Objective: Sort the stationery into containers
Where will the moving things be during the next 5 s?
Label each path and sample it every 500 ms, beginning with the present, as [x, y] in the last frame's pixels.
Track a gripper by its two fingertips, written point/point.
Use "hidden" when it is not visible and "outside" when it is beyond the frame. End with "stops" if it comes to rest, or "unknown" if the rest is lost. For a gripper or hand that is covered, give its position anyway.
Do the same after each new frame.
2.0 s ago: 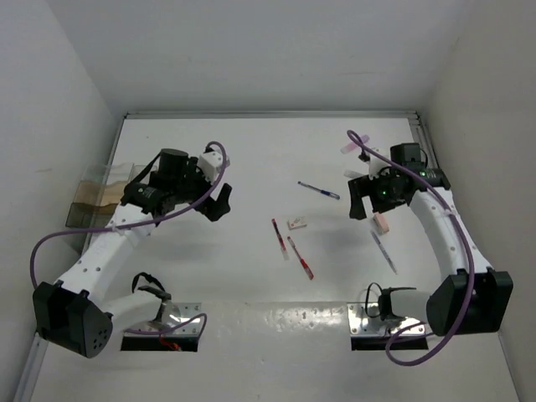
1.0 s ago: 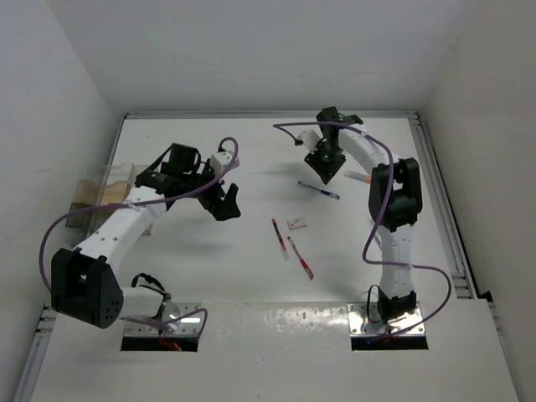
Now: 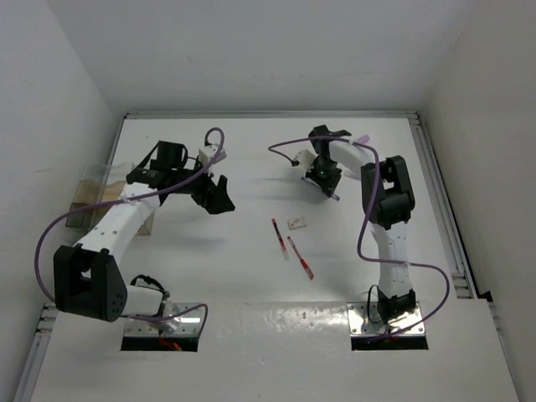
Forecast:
dark blue pen: [321, 189] [301, 156] [253, 181] [246, 172] [191, 158] [143, 179] [141, 197] [148, 199] stops
robot's left gripper: [219, 191]/[233, 206] [225, 179]/[234, 185] [242, 171]/[247, 176] [248, 164]/[248, 164] [204, 133]/[205, 133] [136, 181]/[139, 182] [131, 187]/[139, 187] [134, 158]/[150, 158] [138, 154]/[161, 154] [139, 158]/[162, 158] [140, 160]/[163, 158]
robot's right gripper: [332, 194]/[332, 194] [311, 168]/[311, 168] [262, 190]/[262, 190] [250, 186]/[250, 186] [260, 175]/[275, 172] [303, 198]/[320, 193] [313, 205]/[330, 197] [318, 244]/[330, 234] [305, 259]/[318, 246] [301, 261]/[315, 251] [303, 266]/[311, 259]

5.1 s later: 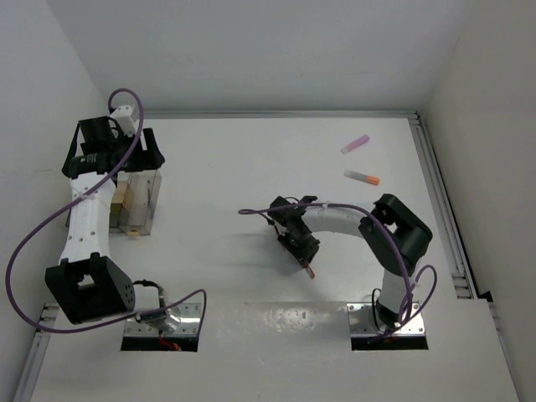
bright red pen: [301, 257] [295, 232] [251, 171] [229, 160] [187, 128] [143, 171] [136, 190] [145, 201] stops
dark red pen with clear cap: [280, 239] [280, 239] [280, 239] [280, 239] [280, 239] [280, 239] [280, 239] [280, 239] [280, 239] [279, 238] [268, 222]
robot's left gripper: [140, 159]/[163, 158] [176, 167]/[191, 170] [223, 162]/[228, 173] [238, 153]/[239, 157] [196, 116]/[198, 116] [137, 175]/[139, 175] [136, 184]/[138, 184] [124, 169]/[148, 169] [117, 136]/[150, 139] [116, 147]/[151, 147] [146, 163]/[175, 163]
robot's right gripper: [305, 264]/[309, 261] [302, 245]/[303, 245] [249, 168]/[249, 168] [235, 178]/[235, 178] [252, 175]/[262, 171] [290, 213]/[304, 207] [299, 225]/[313, 220] [293, 232]/[305, 227] [287, 249]/[296, 244] [282, 245]/[289, 242] [280, 239]/[280, 239]

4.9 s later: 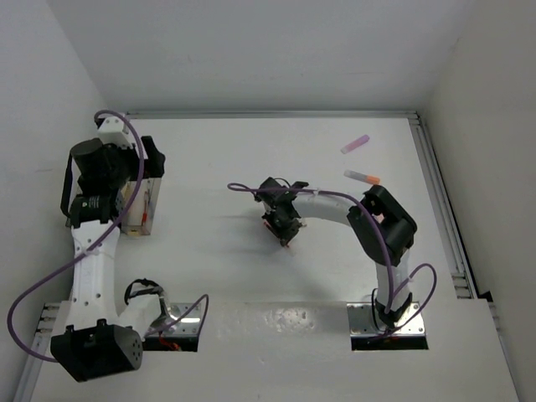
dark red pen with clear cap: [279, 237] [236, 182] [211, 193] [193, 194] [150, 193] [134, 197] [141, 203] stops
robot's left gripper: [130, 156]/[162, 155] [183, 180]/[199, 182] [208, 178]/[217, 182] [198, 163]/[199, 164] [139, 163]/[142, 164] [132, 181]/[135, 181] [128, 180]/[146, 179] [155, 144]/[175, 151] [155, 148]/[183, 158] stops
robot's right gripper: [285, 241]/[285, 241] [239, 188]/[239, 188] [214, 202]/[214, 202] [212, 201]/[227, 195] [281, 194]/[299, 190] [330, 198]/[352, 193] [364, 202]/[388, 198] [386, 229]/[394, 226] [381, 256]/[392, 253] [381, 252]/[390, 249] [385, 250]/[385, 250]

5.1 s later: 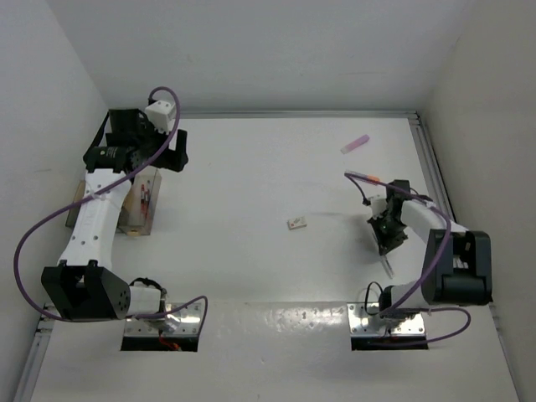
pale blue-grey pen: [382, 254] [333, 206] [268, 177] [252, 178] [229, 164] [175, 161] [130, 188] [140, 201] stops
robot's left gripper: [160, 150]/[187, 158] [201, 164]/[218, 171] [239, 157]/[245, 161] [243, 154]/[245, 157] [244, 153]/[244, 153] [138, 139]/[141, 139] [135, 171]/[137, 172] [136, 179]/[153, 180] [160, 142]/[177, 153] [176, 149]/[192, 163] [176, 150]/[192, 163]
robot's right gripper: [381, 252]/[381, 252] [323, 195]/[323, 195] [267, 176]/[267, 176] [251, 180]/[251, 180] [241, 179]/[251, 174] [292, 187]/[309, 178] [316, 206]/[335, 198] [319, 209]/[337, 198] [310, 224]/[318, 203] [302, 227]/[302, 205] [300, 222]/[300, 217]

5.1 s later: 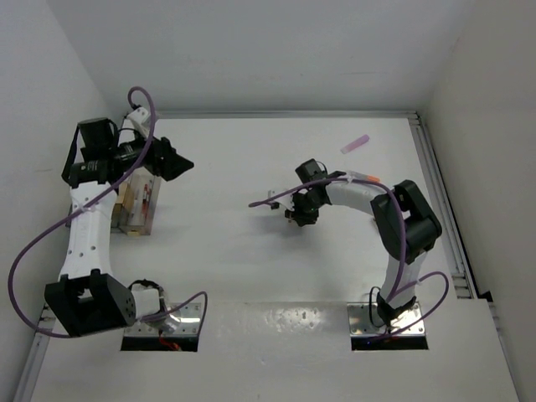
small white staple box: [296, 220] [255, 172] [241, 172] [234, 172] hidden hidden [95, 208] [107, 219] hidden hidden hidden
robot's left gripper: [175, 150]/[192, 163] [200, 167]/[212, 178] [227, 162]/[234, 175] [230, 165]/[232, 169] [133, 125]/[141, 125] [92, 170]/[103, 169] [91, 207]/[102, 206] [100, 211]/[110, 209] [95, 208]/[121, 205] [107, 134]/[137, 143] [153, 143]/[180, 156]
robot's right gripper: [300, 223]/[300, 218] [259, 178]/[261, 173] [240, 181]/[241, 178] [237, 180]/[240, 174] [266, 170]/[276, 162] [282, 179]/[294, 171] [287, 187]/[299, 179] [289, 191]/[301, 183] [291, 192]/[302, 185] [348, 199]/[362, 190] [382, 221]/[399, 212]

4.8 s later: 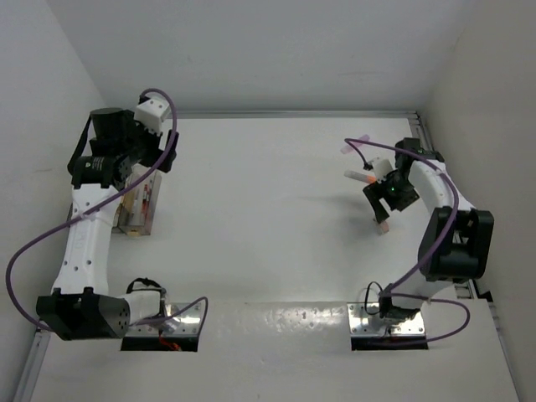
pink mini stapler: [380, 223] [380, 223] [380, 223] [324, 168] [277, 173] [265, 177] [262, 175] [256, 173] [200, 162] [142, 154] hidden
robot's left gripper: [146, 140]/[174, 153] [157, 146]/[184, 159] [161, 151]/[190, 163] [209, 175]/[225, 185] [235, 171]/[243, 186] [254, 169]/[256, 183] [257, 168]/[257, 178] [257, 172]/[257, 176] [203, 151]/[207, 153] [101, 165]/[111, 167] [93, 181]/[100, 187]
robot's right gripper: [379, 221]/[397, 210] [379, 220]/[394, 213] [381, 221]/[382, 220] [324, 168]/[327, 167] [277, 172]/[278, 170] [266, 175]/[266, 173] [263, 176]/[264, 174] [260, 172]/[261, 170] [274, 157]/[283, 148] [287, 161]/[298, 152] [288, 164]/[299, 154]

